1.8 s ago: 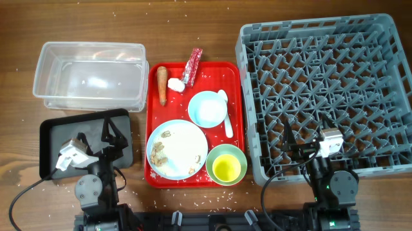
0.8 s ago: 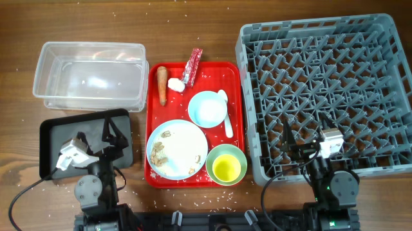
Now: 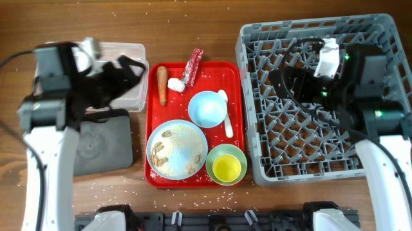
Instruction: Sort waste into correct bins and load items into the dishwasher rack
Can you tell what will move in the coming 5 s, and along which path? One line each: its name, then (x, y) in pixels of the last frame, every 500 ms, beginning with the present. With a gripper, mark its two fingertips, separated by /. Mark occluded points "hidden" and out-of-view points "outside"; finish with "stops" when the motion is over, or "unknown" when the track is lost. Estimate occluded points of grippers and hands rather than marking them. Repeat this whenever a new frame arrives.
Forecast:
yellow cup: (227, 167) (227, 167) (227, 156) (226, 130) (220, 62) (242, 65) (281, 73) (274, 129) (273, 141) stops
robot's left gripper: (124, 84)/(147, 69) (203, 147)/(222, 155) (208, 157)/(222, 163) (217, 123)/(217, 123) (211, 67)/(211, 67) (224, 75)/(226, 74) (189, 70)/(201, 56) (177, 70)/(195, 56) (155, 66)/(177, 52) (63, 96)/(98, 72) (61, 97)/(95, 72)
robot's right gripper: (271, 75)/(300, 78) (292, 75)/(319, 90) (292, 75)/(319, 91) (291, 74)/(318, 89) (255, 67)/(260, 47) (226, 82)/(227, 67) (281, 82)/(292, 89) (271, 135)/(295, 139) (238, 95)/(262, 91) (223, 109)/(228, 107) (279, 63)/(280, 63)

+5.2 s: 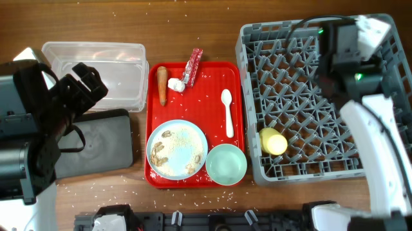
light blue bowl: hidden (358, 62) (323, 78) (315, 82) (315, 82) (315, 82) (315, 82) (315, 82) (315, 82) hidden (315, 82)
green bowl: (226, 164) (226, 164) (226, 164) (226, 164) (228, 148) (241, 87) hidden (397, 70) (387, 64) (371, 72) (368, 74)
light blue plate: (177, 150) (177, 150) (177, 150) (177, 150) (175, 147) (169, 135) stops
robot's right gripper: (367, 58)/(367, 58) (386, 81)/(386, 81) (318, 83)/(339, 84) (227, 142)/(240, 132) (233, 148)/(234, 148) (318, 70)/(318, 70) (400, 95)/(401, 95) (398, 76)/(398, 76) (404, 68)/(404, 68) (354, 70)/(370, 68) (208, 116)/(223, 107)

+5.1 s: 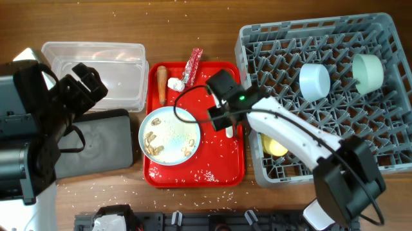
white plastic spoon: (228, 113) (225, 114) hidden (251, 91) stops
crumpled white tissue: (176, 85) (176, 85) (176, 85) (176, 85) (176, 85) (176, 85) (176, 85) hidden hidden hidden (135, 82)
red wrapper: (192, 67) (192, 67) (192, 67) (192, 67) (192, 67) (192, 67) (195, 70) (201, 76) (200, 78) hidden hidden
robot's left gripper: (60, 97)/(95, 72) (60, 97)/(95, 72) (60, 97)/(95, 72) (60, 97)/(95, 72) (60, 97)/(95, 72) (75, 87)/(105, 63) (173, 78)/(189, 75) (165, 62)/(168, 61) (175, 59)/(200, 60) (172, 68)/(173, 68) (158, 71)/(177, 70)
robot's right gripper: (214, 121)/(229, 115) (227, 119)/(228, 119) (250, 81)/(265, 77) (316, 111)/(361, 111) (298, 114)/(328, 118) (299, 114)/(324, 120) stops

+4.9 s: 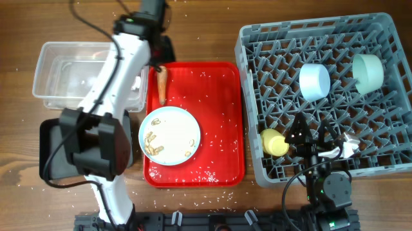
carrot: (162, 85) (169, 83) hidden hidden (92, 90) (92, 90) hidden (92, 90) stops
light blue plate: (169, 135) (169, 135) (169, 135) (166, 130) (164, 124) (118, 124) (118, 130) (109, 129) (110, 118) (213, 64) (261, 75)
robot's left gripper: (148, 61)/(169, 57) (167, 76)/(173, 75) (135, 73)/(160, 68) (197, 128)/(203, 128) (191, 127)/(191, 127) (151, 117)/(151, 117) (137, 113)/(137, 113) (93, 114)/(93, 114) (90, 120)/(90, 120) (219, 51)/(219, 51) (250, 57)/(258, 45)

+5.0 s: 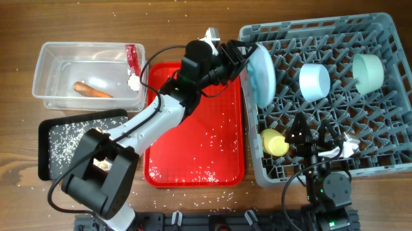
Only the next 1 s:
light blue plate: (261, 75) (273, 95) (273, 95)
robot's left gripper: (250, 57)/(258, 45) (169, 83)/(201, 90) (93, 119)/(132, 117)

